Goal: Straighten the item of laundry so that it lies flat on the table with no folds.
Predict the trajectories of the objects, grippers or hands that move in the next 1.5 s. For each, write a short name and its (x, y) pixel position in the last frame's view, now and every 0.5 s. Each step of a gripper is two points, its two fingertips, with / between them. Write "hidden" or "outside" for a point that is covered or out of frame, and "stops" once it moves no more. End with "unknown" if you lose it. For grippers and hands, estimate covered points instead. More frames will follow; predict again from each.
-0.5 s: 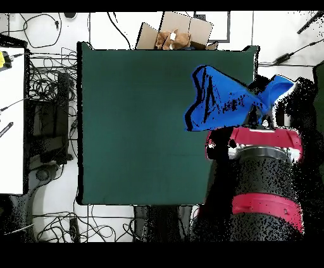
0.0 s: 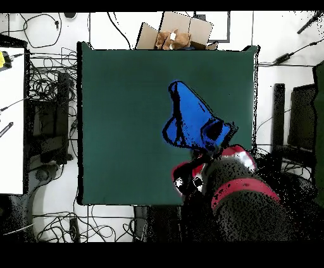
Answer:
blue cloth: (195, 121) (183, 167) (212, 101) (205, 139)
gripper: (207, 150)/(207, 150) (208, 159)/(208, 159) (228, 137)/(228, 137) (226, 142)/(226, 142)

